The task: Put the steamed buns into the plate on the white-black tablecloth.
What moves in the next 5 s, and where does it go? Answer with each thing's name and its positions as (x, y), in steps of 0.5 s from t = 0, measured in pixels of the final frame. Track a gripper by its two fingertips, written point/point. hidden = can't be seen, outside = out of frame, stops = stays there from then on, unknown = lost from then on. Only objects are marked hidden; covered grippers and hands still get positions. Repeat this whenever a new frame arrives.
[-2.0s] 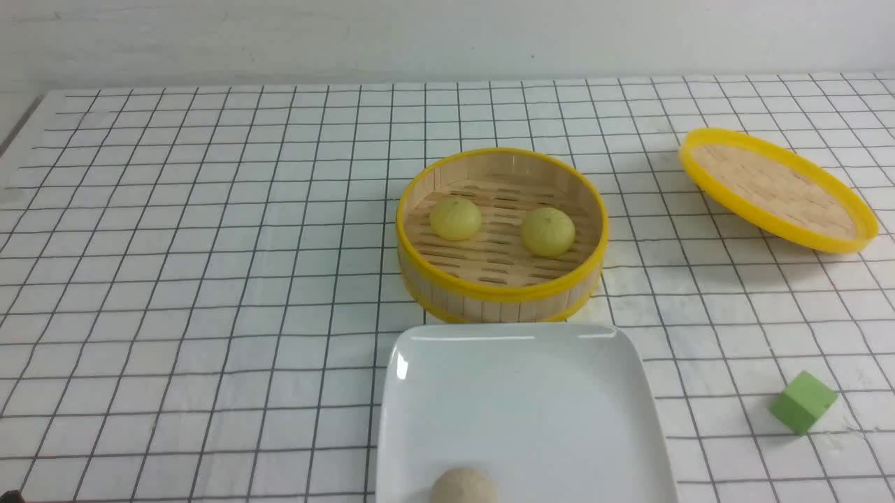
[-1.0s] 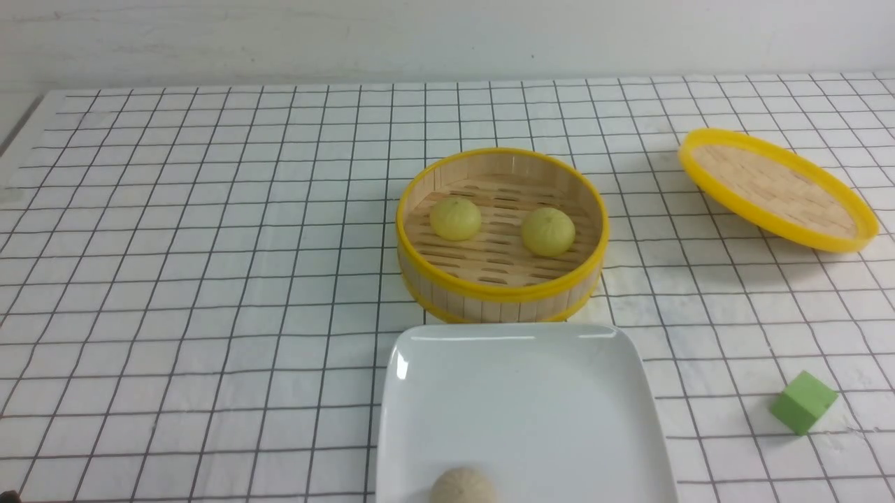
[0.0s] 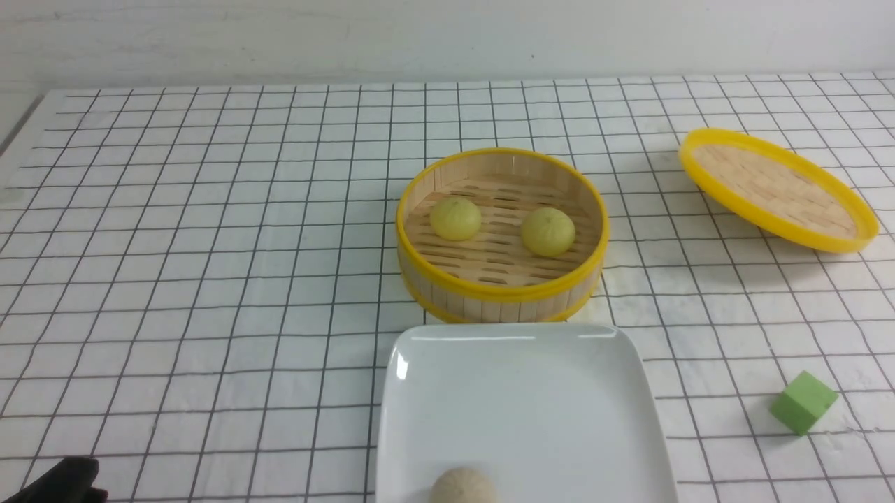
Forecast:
yellow steamed bun: (548, 232) (548, 232) (551, 231) (567, 224) (582, 217) (590, 241) (568, 390) (559, 450) stops
robot's left gripper: (85, 493)/(77, 466) (28, 380)/(29, 379) (167, 488)/(167, 488) (171, 456)/(176, 454) (162, 464)/(169, 460) (150, 476)/(159, 471) (137, 467)/(151, 462) (149, 429)/(149, 429) (367, 276)/(376, 274) (441, 190)/(482, 195) (450, 221)/(456, 222)
robot's right gripper: outside outside (756, 363)/(760, 363) (540, 233)/(575, 225) (520, 220)/(543, 212) (565, 267)/(569, 266) (507, 382)/(538, 368) (752, 409)/(752, 409) (868, 438)/(868, 438) (859, 434)/(861, 433) (851, 420)/(854, 419)

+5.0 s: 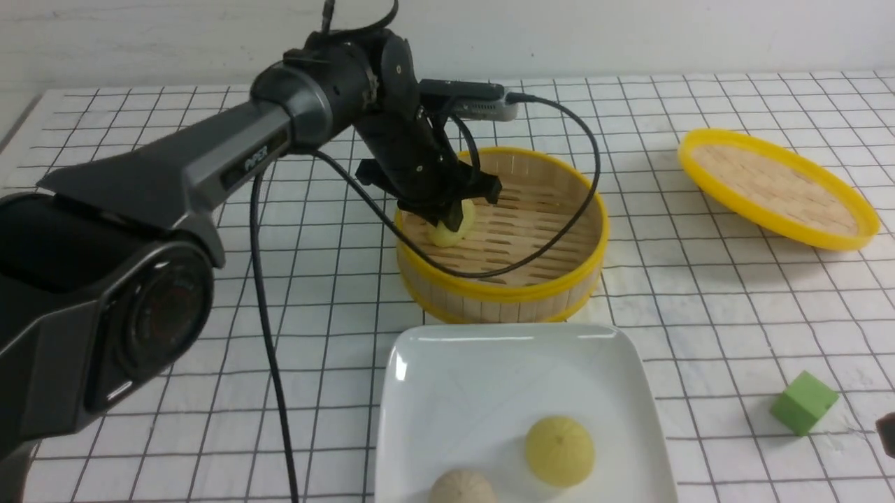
yellow steamed bun: (449, 221) (449, 247) (464, 414) (478, 434) (475, 429) stops
robot's left gripper: (450, 221)/(456, 222) (442, 219)/(444, 220) (447, 397)/(478, 406) (440, 320)/(493, 338) (454, 336)/(454, 336) (444, 330)/(445, 330) (413, 308)/(414, 309) (410, 260)/(412, 260) (239, 244)/(241, 245) (237, 356)/(240, 357) (225, 447)/(230, 448)
robot's right gripper: (851, 420)/(854, 419) (849, 429)/(853, 428) outside outside outside outside outside outside outside stops

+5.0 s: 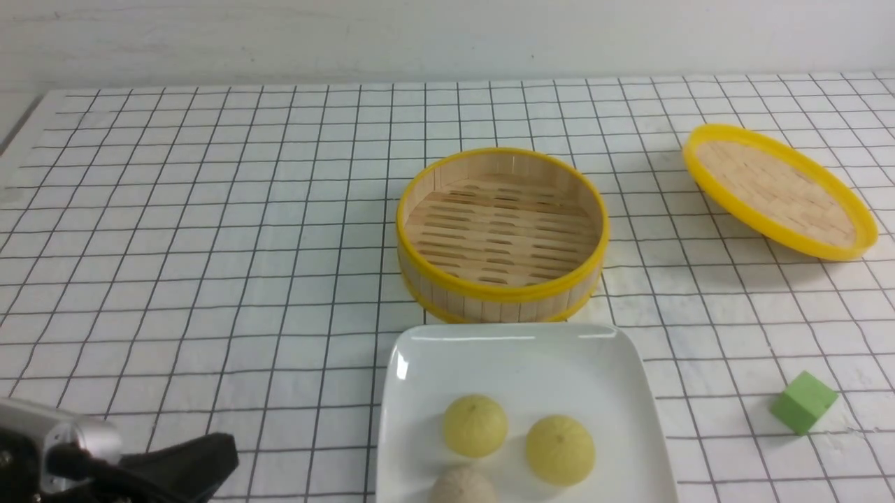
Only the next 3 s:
robot's left gripper: (225, 447)/(230, 448) (70, 481)/(78, 481) outside stops

